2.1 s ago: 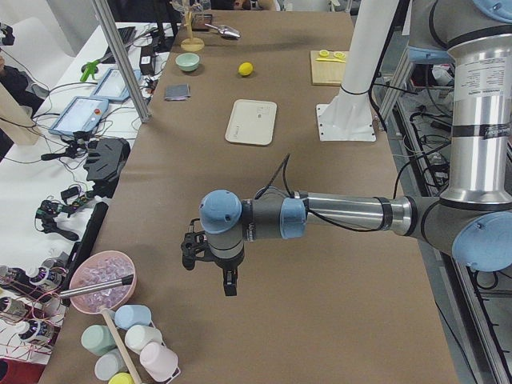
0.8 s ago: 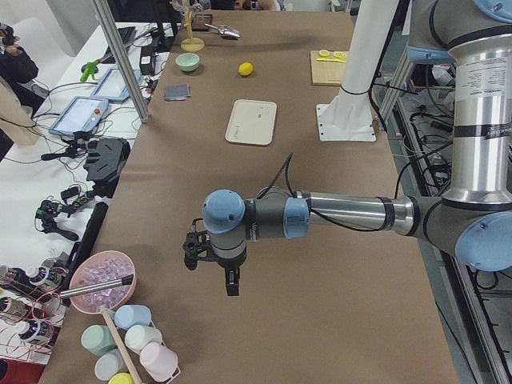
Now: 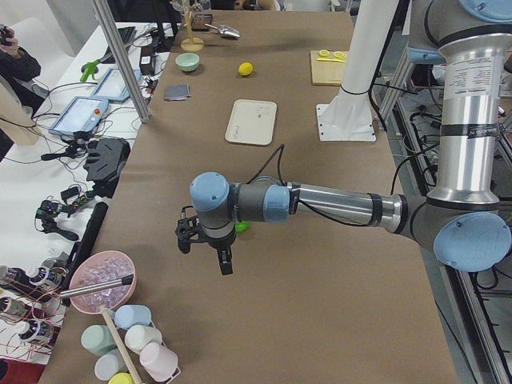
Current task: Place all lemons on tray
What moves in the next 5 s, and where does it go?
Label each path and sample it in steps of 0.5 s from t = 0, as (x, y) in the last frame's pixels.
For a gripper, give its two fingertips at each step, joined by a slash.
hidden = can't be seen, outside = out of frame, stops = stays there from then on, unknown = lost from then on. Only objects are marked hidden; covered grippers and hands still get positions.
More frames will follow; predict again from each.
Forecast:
green lemon: (239, 226) (239, 226) (239, 226) (239, 226) (240, 224) (241, 221) (241, 218) (240, 198) (238, 168) (237, 138) (242, 126)
left gripper: (227, 274)/(228, 266) (232, 253)/(233, 245) (236, 231)/(237, 223) (239, 232)/(240, 223) (238, 232)/(241, 223) (237, 230)/(241, 221) (236, 227)/(241, 218) (235, 206)/(240, 197) (233, 175)/(239, 168) (232, 144)/(237, 138) (238, 131)/(243, 125)
right gripper: outside outside (242, 38)/(242, 35) (243, 52)/(243, 48) (244, 61)/(244, 56) (245, 66)/(244, 61) (245, 72)/(245, 66) (244, 74)/(242, 69) (242, 75)/(238, 70) (239, 76)/(234, 71) (241, 84)/(235, 80)

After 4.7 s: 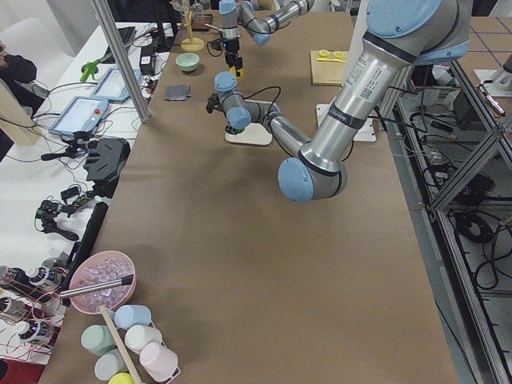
yellow lemon: (236, 72) hidden hidden hidden (248, 105) hidden hidden hidden (246, 106) stops
green lemon: (236, 128) (245, 125) (251, 124) stops
left gripper: (231, 134)/(237, 127) (241, 130)/(246, 123) (244, 129)/(248, 122) (233, 131)/(236, 125) (221, 133)/(225, 128) (200, 165)/(203, 159) (194, 205)/(197, 198) (205, 250)/(207, 242) (217, 294)/(218, 285) (215, 289)/(215, 280) (213, 285)/(214, 276)
right gripper: (238, 76)/(233, 71) (243, 88)/(236, 85) (244, 94)/(236, 91) (239, 87)/(231, 85) (235, 81)/(226, 79) (236, 68)/(227, 66) (239, 54)/(230, 52) (241, 39)/(236, 37) (243, 25)/(242, 23) (246, 21)/(245, 18) (249, 16)/(248, 14)

